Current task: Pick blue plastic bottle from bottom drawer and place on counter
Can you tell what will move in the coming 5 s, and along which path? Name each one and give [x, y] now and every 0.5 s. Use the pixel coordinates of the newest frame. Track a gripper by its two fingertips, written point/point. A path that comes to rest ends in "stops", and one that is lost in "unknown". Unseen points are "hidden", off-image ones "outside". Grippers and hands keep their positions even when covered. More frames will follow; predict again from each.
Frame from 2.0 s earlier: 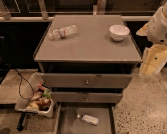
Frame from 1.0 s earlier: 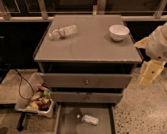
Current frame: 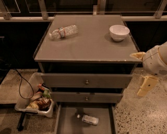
robot gripper: [130, 55]/[138, 97] [126, 66]/[131, 104] [122, 76]/[125, 112] [118, 86]/[119, 119] [116, 89]/[115, 120] [113, 91]/[111, 122] [109, 96]/[107, 125] [107, 103]/[104, 129] [104, 107]/[100, 130] [104, 108]/[100, 131] [101, 109]/[97, 133]

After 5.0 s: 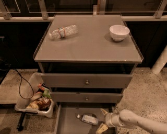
blue plastic bottle with white cap: [89, 120] [89, 120] [89, 120] [89, 120] [89, 120] [88, 120] [87, 121] [87, 121] [90, 120] [94, 118] [99, 115]
robot gripper: [101, 109]/[97, 133] [98, 109]/[94, 132] [96, 109]/[93, 130] [94, 110]/[91, 132] [93, 112]/[90, 132] [92, 114]/[89, 130] [91, 117]/[89, 126] [91, 117]/[89, 126] [94, 115]/[93, 125] [98, 114]/[97, 124] [103, 110]/[103, 121]

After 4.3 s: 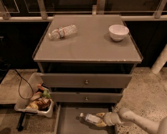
blue plastic bottle with white cap: [92, 119] [97, 116] [102, 113] [107, 108] [111, 101] [113, 100] [116, 94] [115, 82] [112, 73] [109, 64] [105, 52]
robot gripper: [96, 115]/[96, 125] [101, 111]/[101, 122] [106, 108]/[106, 120] [111, 104]/[111, 116] [115, 96]/[115, 108] [117, 94]/[118, 107] [121, 87]/[123, 102] [120, 75]/[122, 91] [118, 65]/[120, 82] [114, 56]/[116, 72] [112, 46]/[111, 61]

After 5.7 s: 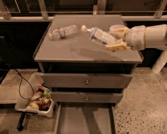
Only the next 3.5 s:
blue plastic bottle with white cap: [100, 37] [95, 36] [96, 36] [96, 38] [95, 40] [94, 41] [94, 41] [93, 43]
robot gripper: [108, 32]/[105, 47] [102, 31]/[99, 43] [102, 30]/[99, 41] [101, 33]/[99, 43] [100, 34]/[98, 44] [99, 35]/[97, 44] [99, 35]/[97, 44] [98, 36]/[97, 46]

